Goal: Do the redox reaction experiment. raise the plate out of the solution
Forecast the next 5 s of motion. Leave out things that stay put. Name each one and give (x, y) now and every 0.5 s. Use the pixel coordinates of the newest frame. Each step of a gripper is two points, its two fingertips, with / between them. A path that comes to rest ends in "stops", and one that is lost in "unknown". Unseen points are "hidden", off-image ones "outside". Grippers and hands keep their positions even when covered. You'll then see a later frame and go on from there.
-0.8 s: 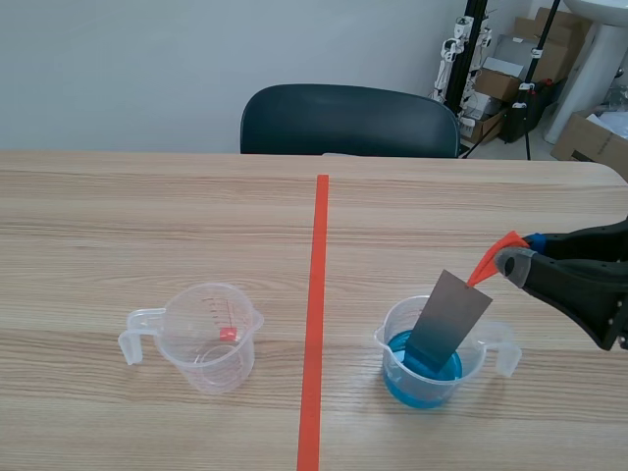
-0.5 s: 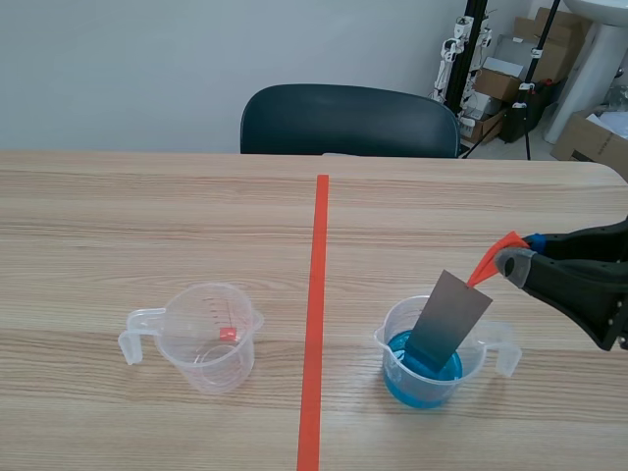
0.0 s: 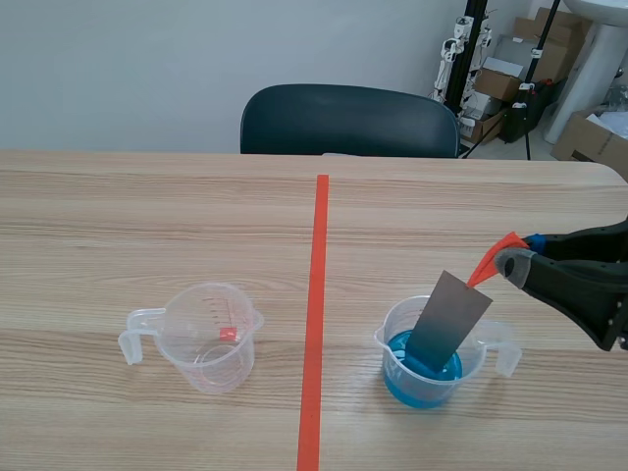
metal plate with orange ribbon: (448, 320) (459, 317) (464, 312) (465, 301) (466, 289) (469, 288) (479, 277) (484, 257) (479, 258) (476, 263) (473, 245)
robot's left gripper: outside outside outside outside outside outside (0, 446)/outside (97, 373)/(97, 373) (143, 300)/(143, 300) (198, 287)/(198, 287) (238, 273)/(238, 273)
robot's right gripper: (513, 252)/(513, 251) (522, 246)/(523, 245) (533, 236)/(533, 234) (542, 210)/(542, 208) (548, 202)/(548, 200) (549, 195)/(549, 193) (554, 175)/(554, 173) (560, 146)/(560, 145) (544, 155)/(544, 154) (541, 155)/(541, 154) (519, 152)/(519, 151)

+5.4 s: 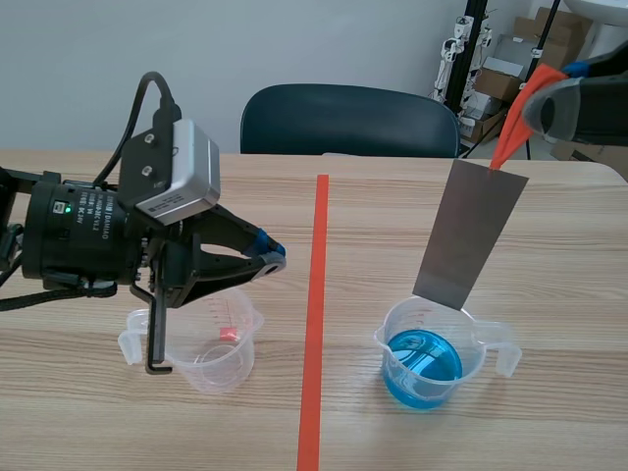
metal plate with orange ribbon: (471, 230) (481, 218) (491, 206) (493, 197) stops
robot's left gripper: (279, 264)/(279, 264) (299, 254)/(299, 254) (321, 250)/(321, 250) (328, 246)/(328, 246) (338, 240)/(338, 240) stops
robot's right gripper: (544, 101)/(544, 99) (557, 80)/(557, 79) (578, 47)/(577, 47) (581, 35)/(581, 34) (582, 26)/(581, 26) (582, 26)/(581, 26) (582, 27)/(581, 26) (581, 32)/(581, 31) stops

